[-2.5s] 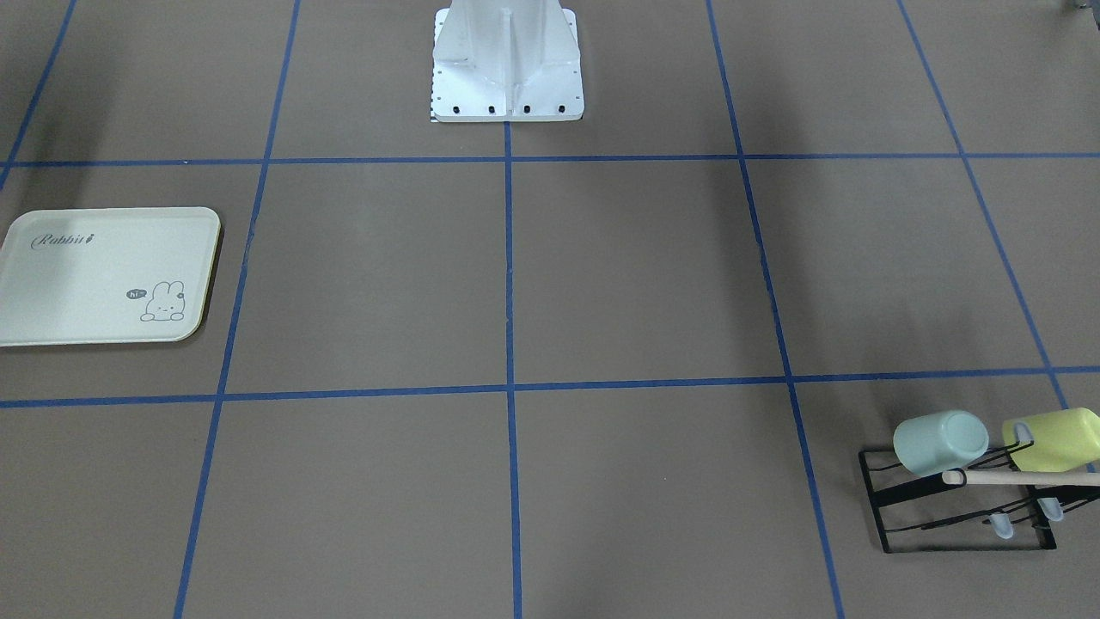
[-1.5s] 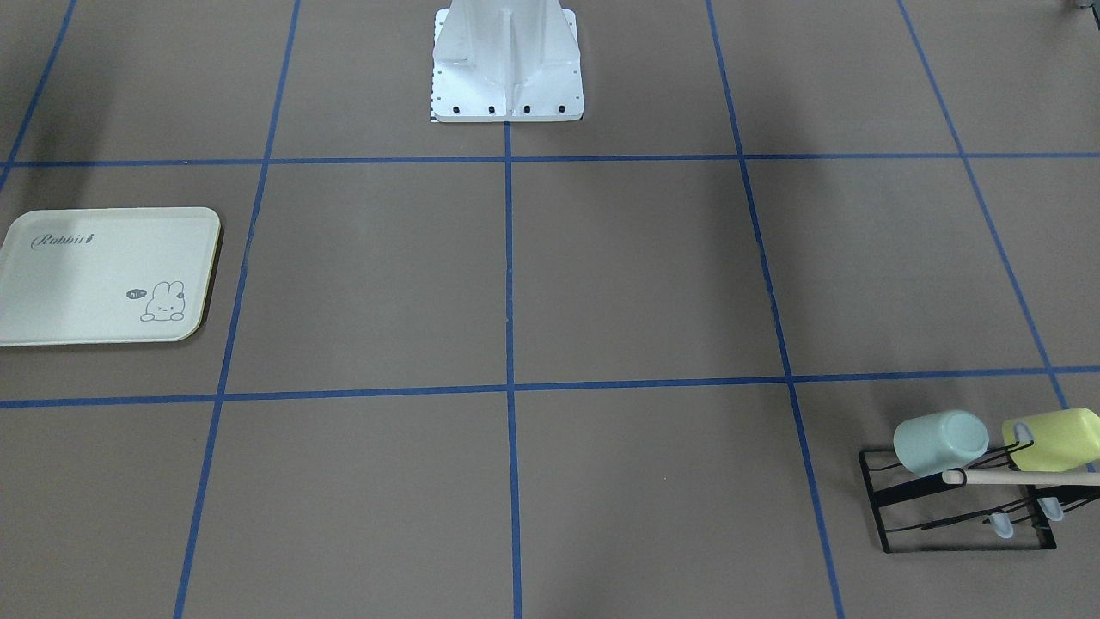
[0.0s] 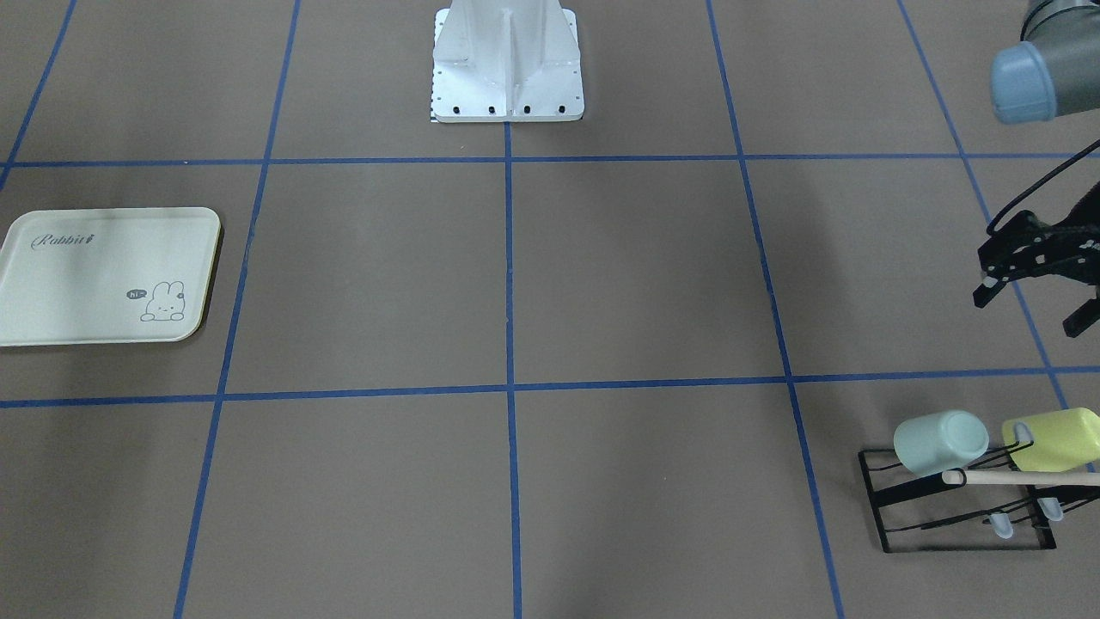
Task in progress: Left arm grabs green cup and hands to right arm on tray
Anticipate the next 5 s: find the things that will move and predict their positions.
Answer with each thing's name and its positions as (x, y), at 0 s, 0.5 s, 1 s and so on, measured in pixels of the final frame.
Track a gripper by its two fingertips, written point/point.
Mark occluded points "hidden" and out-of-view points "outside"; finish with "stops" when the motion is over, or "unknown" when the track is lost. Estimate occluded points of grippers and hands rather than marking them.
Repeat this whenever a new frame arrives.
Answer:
pale green cup: (940, 442) (940, 442) (940, 442) (940, 442) (942, 442) (946, 443) (969, 435) (983, 420) (932, 385) (869, 341) (771, 267)
robot's left gripper: (1067, 331)/(982, 303) (1019, 405)/(937, 381) (1006, 443)/(927, 420) (990, 450)/(914, 427) (979, 448)/(910, 426) (976, 451)/(922, 435) (1000, 455)/(942, 437) (1032, 419)/(970, 399) (1012, 374)/(950, 357) (900, 352)/(848, 335) (805, 294)/(761, 268)
robot's right gripper: outside (39, 271)/outside (48, 271)/outside (48, 271)/outside (48, 271)/outside (49, 270)/outside (49, 269)/outside (51, 267)/outside (88, 260)/(7, 299) (156, 240)/(85, 283) (238, 217)/(183, 268)

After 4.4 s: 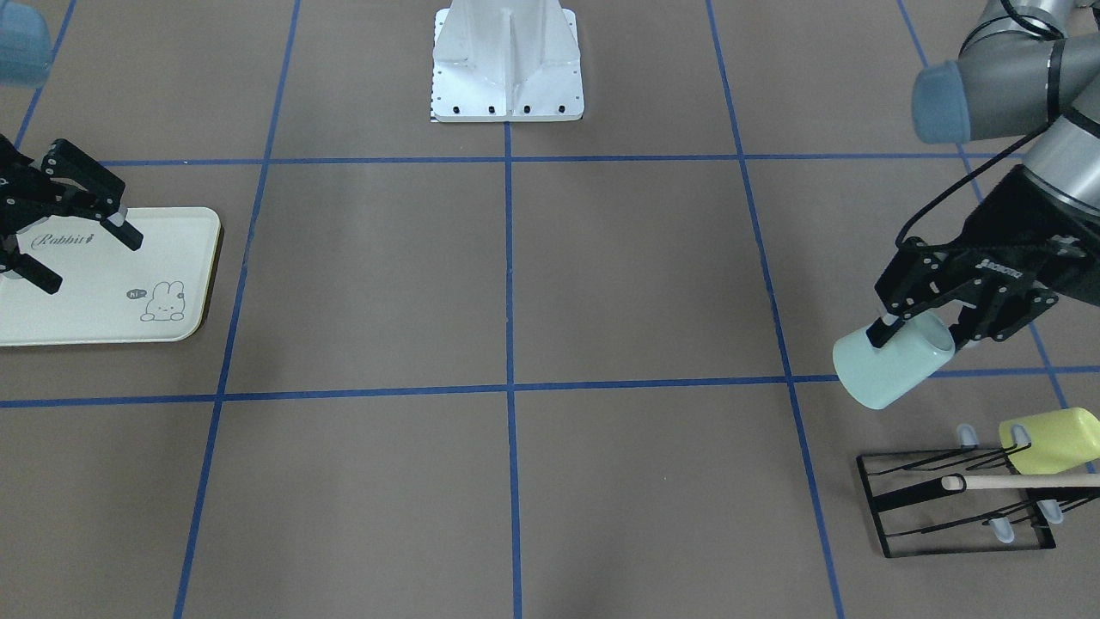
pale green cup: (894, 359) (796, 286) (699, 213) (638, 122) (586, 27) (565, 12) (547, 5) (532, 0) hidden hidden hidden
robot's left gripper: (932, 361)/(878, 345) (832, 313)/(785, 289) (732, 231)/(691, 198) (663, 140)/(630, 93) (609, 48)/outside (566, 3)/outside (555, 4)/outside (554, 5)/outside (553, 3)/outside outside outside
robot's right gripper: (137, 248)/(61, 289) (212, 223)/(153, 271) (325, 180)/(285, 242) (363, 55)/(355, 147) outside/(385, 67) outside/(427, 20) outside outside outside outside outside

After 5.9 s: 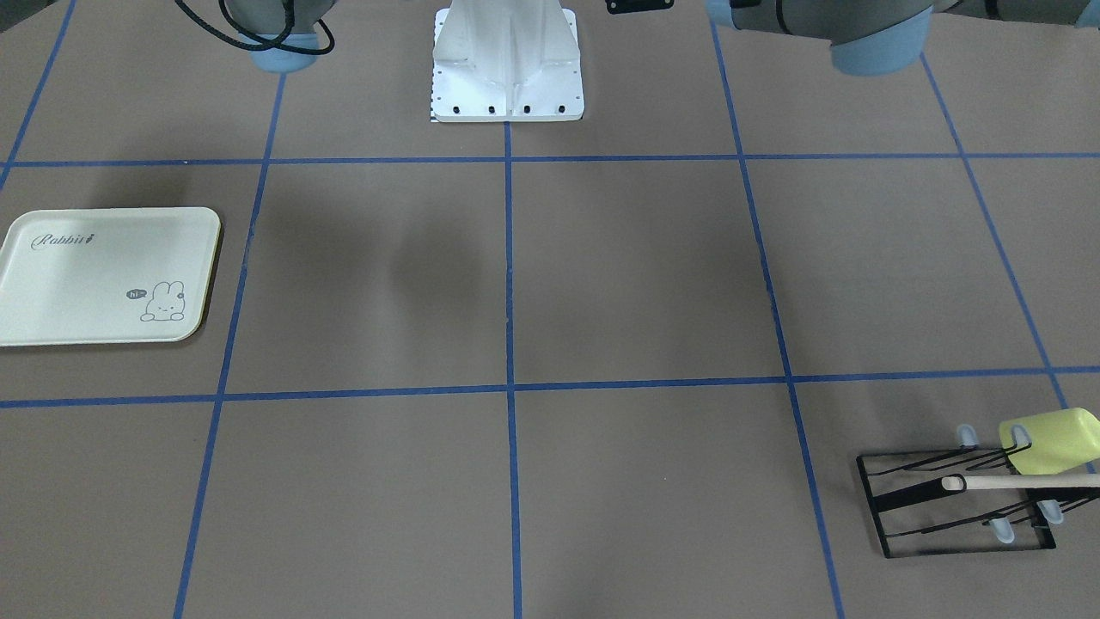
pale green cup: hidden hidden hidden hidden (505, 19) (481, 100) (401, 157) (310, 193) (221, 204) (130, 204) (38, 203)
robot's left gripper: outside outside outside outside (559, 10)/outside (573, 67)/outside (618, 181)/(579, 127) (711, 269)/(656, 237) (895, 314)/(830, 291) (1098, 288)/(1021, 270) outside
robot's right gripper: outside outside outside outside outside (491, 65)/(490, 69) (436, 130)/(433, 133) (340, 189)/(337, 190) (246, 196)/(243, 196) (122, 197)/(118, 197) (31, 192)/(27, 192)

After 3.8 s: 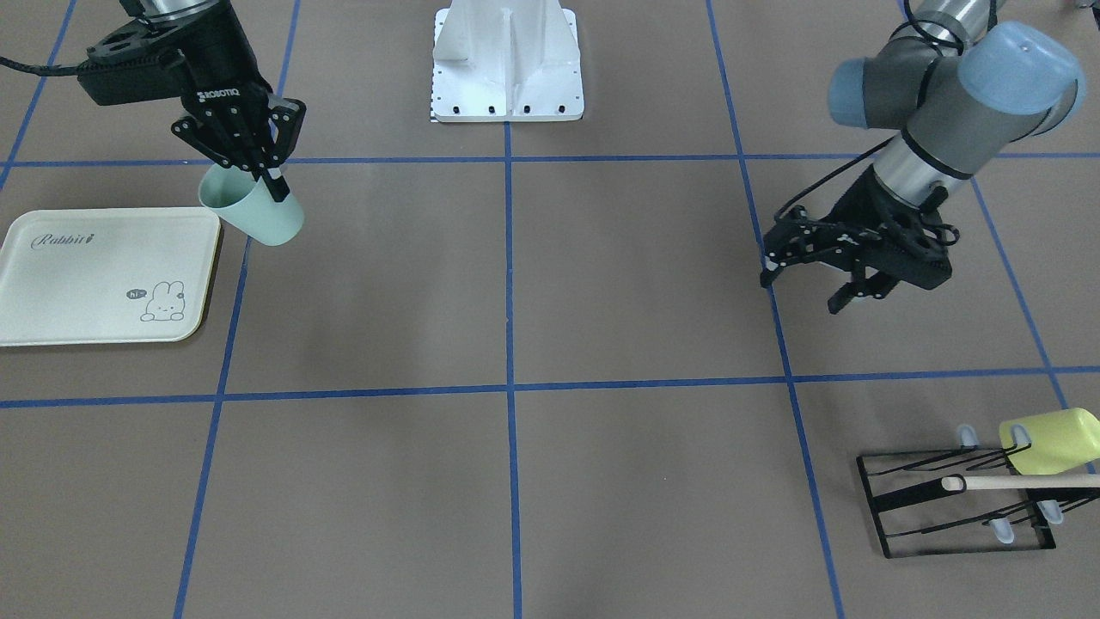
pale green cup: (253, 205) (161, 204) (70, 203) (3, 210) (6, 236) (43, 257) (68, 272) (77, 277) stops
robot's left gripper: (824, 308)/(762, 283) (1020, 304)/(949, 284) outside/(1098, 241) outside outside stops
robot's right gripper: (284, 200)/(281, 200) (168, 198)/(164, 198) (52, 193)/(49, 194) (15, 197)/(11, 198) (26, 233)/(22, 233) (79, 258)/(76, 258) (97, 280)/(89, 281) (124, 281)/(62, 289) (73, 254)/outside outside outside

